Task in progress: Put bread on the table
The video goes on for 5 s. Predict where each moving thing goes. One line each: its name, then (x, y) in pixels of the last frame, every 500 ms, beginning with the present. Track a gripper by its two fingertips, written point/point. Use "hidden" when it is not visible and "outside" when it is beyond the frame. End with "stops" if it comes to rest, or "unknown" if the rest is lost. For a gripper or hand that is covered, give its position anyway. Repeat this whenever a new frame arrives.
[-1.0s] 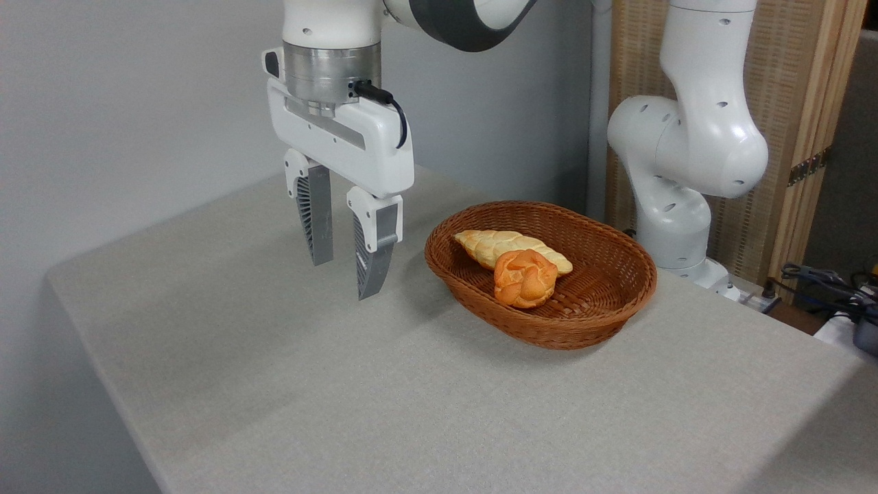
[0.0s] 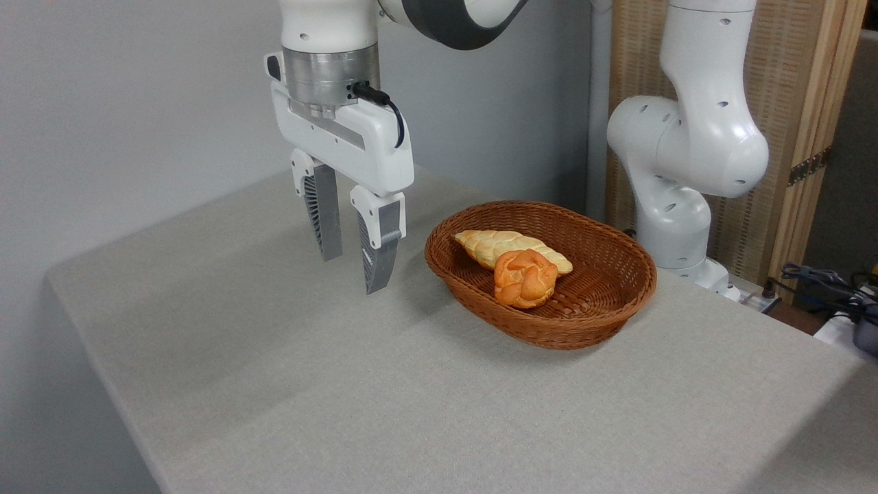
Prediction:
round orange bread roll: (525, 279) (525, 279) (525, 279) (525, 279) (531, 283) (525, 282) (522, 281) (508, 278) (471, 268) (435, 259) (409, 305)
robot gripper: (332, 258)/(373, 292) (333, 259)/(375, 292) (369, 255)/(413, 285) (461, 250)/(502, 279) (514, 268)/(553, 292) (511, 271)/(547, 294) (511, 273)/(541, 292) (503, 272)/(522, 285) (466, 260)/(484, 272) (429, 247)/(447, 259) (405, 295)/(422, 308)

